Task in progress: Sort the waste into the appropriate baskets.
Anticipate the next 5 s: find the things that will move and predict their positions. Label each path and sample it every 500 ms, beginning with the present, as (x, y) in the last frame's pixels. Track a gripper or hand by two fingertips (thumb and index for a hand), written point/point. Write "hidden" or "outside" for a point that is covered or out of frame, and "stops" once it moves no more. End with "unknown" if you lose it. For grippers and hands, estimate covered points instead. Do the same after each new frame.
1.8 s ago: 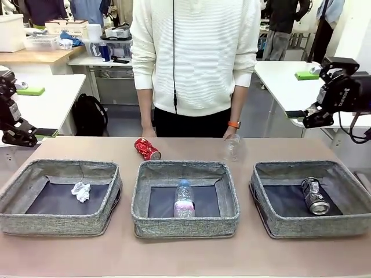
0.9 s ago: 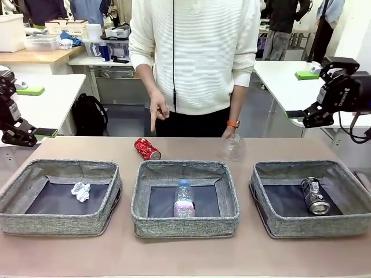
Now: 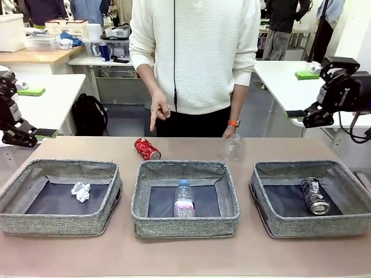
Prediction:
robot's left gripper: (45, 96)/(57, 132) (103, 105)/(93, 134) (133, 122)/(110, 144) (130, 116)/(109, 138) (142, 127)/(118, 142) (154, 132)/(131, 141) (157, 134)/(135, 142) (159, 136)/(140, 146) (154, 143)/(135, 153) (151, 144)/(132, 154) (151, 146)/(132, 157)

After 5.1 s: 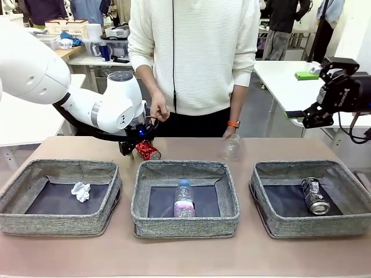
crushed red can: (147, 149) (144, 151) (144, 150) (139, 140) (126, 133) (126, 121) (159, 80) (185, 56) (190, 54) stops
hand on the left: (159, 115)/(152, 133) (158, 114)/(151, 131) (157, 114)/(151, 132) (154, 118)/(154, 134) (143, 129)/(141, 140) (136, 137)/(133, 144) (137, 139)/(133, 145) (140, 138)/(136, 145) (148, 138)/(144, 145) (152, 138)/(147, 146) (154, 139)/(150, 146)
hand on the right: (222, 140)/(225, 147) (221, 140)/(224, 147) (220, 140)/(223, 147) (216, 140)/(219, 147) (211, 140)/(214, 147) (207, 140)/(211, 147) (207, 140)/(211, 147) (210, 140)/(213, 147) (214, 139)/(218, 146) (216, 139)/(220, 146) (218, 139)/(221, 145)
robot's left gripper: (149, 148)/(135, 157) (142, 153)/(138, 155) (144, 152)/(137, 156) (139, 140)/(130, 144) (123, 124)/(110, 129) (127, 128)/(114, 134) (176, 78)/(160, 82) (201, 59)/(184, 61) (202, 61)/(185, 62) (205, 60)/(188, 60) (205, 60)/(188, 60)

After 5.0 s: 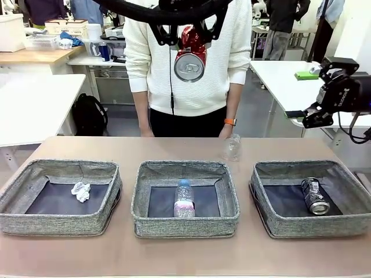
crushed red can: (191, 53) (191, 53) (191, 53) (191, 53) (192, 54) (220, 87) (264, 138) (300, 161) (318, 161) (301, 179) (285, 201)
crushed black can: (315, 196) (315, 196) (315, 196) (315, 196) (315, 196) (315, 196) (315, 196) (315, 196) (315, 196) (324, 196) (332, 197)
hand on the right: (218, 139)/(221, 145) (216, 110)/(221, 115) (245, 124)/(271, 138) (247, 129)/(274, 144) (247, 129)/(274, 144) (247, 129)/(273, 144) (248, 129)/(274, 145) (249, 129)/(275, 146) (250, 131)/(276, 147) (250, 131)/(276, 147) (239, 126)/(258, 140)
robot's left gripper: (205, 60)/(188, 60) (205, 60)/(188, 60) (205, 60)/(188, 60) (205, 60)/(188, 60) (205, 60)/(188, 60) (231, 72)/(213, 74) (275, 134)/(259, 135) (311, 155)/(296, 154) (327, 149)/(311, 148) (330, 149)/(304, 147) (337, 143)/(298, 141)
robot's right gripper: (286, 114)/(295, 77) (286, 114)/(295, 77) (286, 114)/(295, 77) (286, 114)/(295, 77) (286, 114)/(295, 77) (326, 129)/(331, 95) outside stops

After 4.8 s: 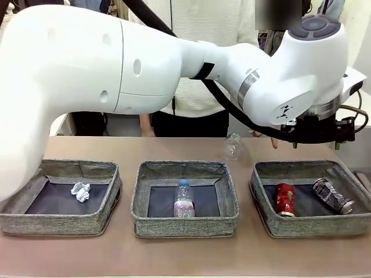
hand on the left: (155, 139)/(150, 146) (152, 139)/(148, 146) (147, 138)/(143, 145) (144, 138)/(140, 145) (142, 138)/(138, 145) (147, 138)/(143, 145) (153, 139)/(148, 146) stops
hand on the right: (250, 131)/(275, 148) (222, 119)/(233, 128) (212, 128)/(214, 133) (214, 138)/(217, 144) (213, 138)/(217, 145) (216, 139)/(219, 146) (219, 139)/(223, 147) (222, 140)/(225, 147) (221, 139)/(225, 145) (217, 118)/(219, 127) (211, 103)/(223, 119)
robot's left gripper: (336, 147)/(299, 145) (335, 129)/(295, 128) (241, 74)/(202, 76) (145, 71)/(113, 91) (75, 66)/(67, 106) (24, 46)/(38, 97) (29, 52)/(40, 103) stops
robot's right gripper: outside outside outside (292, 129)/(281, 103) (257, 111)/(253, 75) (348, 103)/(363, 54) (340, 105)/(353, 57) stops

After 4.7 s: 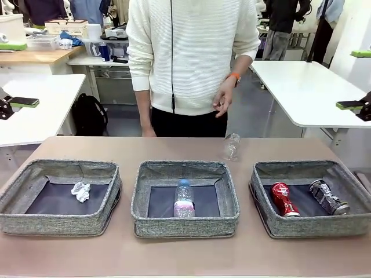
hand on the right: (214, 105)/(216, 117) (209, 103)/(228, 120) stops
robot's right gripper: (341, 104)/(353, 56) (341, 104)/(353, 56) (338, 106)/(349, 58) (279, 109)/(258, 82) (288, 125)/(260, 110) (279, 131)/(251, 121) (253, 136)/(230, 127) (243, 146)/(222, 139) (243, 151)/(222, 144) (235, 150)/(229, 148) (236, 150)/(230, 148)

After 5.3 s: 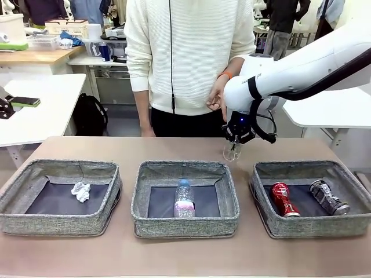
clear unlabeled plastic bottle: (233, 148) (257, 138) (275, 126) (263, 118) (233, 91) (208, 64) (187, 43) stops
hand on the left: (155, 139)/(151, 146) (154, 139)/(149, 146) (148, 139)/(143, 145) (141, 138)/(137, 145) (143, 138)/(139, 145) (152, 139)/(147, 146) (158, 139)/(154, 146) stops
hand on the right: (208, 104)/(226, 122) (206, 112)/(202, 118) (211, 138)/(217, 143) (212, 139)/(216, 145) (214, 139)/(218, 146) (219, 140)/(223, 146) (223, 141)/(227, 147) (224, 141)/(228, 148) (224, 141)/(228, 147) (220, 134)/(222, 141) (209, 116)/(206, 124)
robot's right gripper: (234, 149)/(233, 148) (257, 139)/(256, 139) (273, 128)/(272, 127) (273, 129)/(273, 129) (214, 78)/(214, 78) (179, 51)/(178, 51) (183, 47)/(182, 47) stops

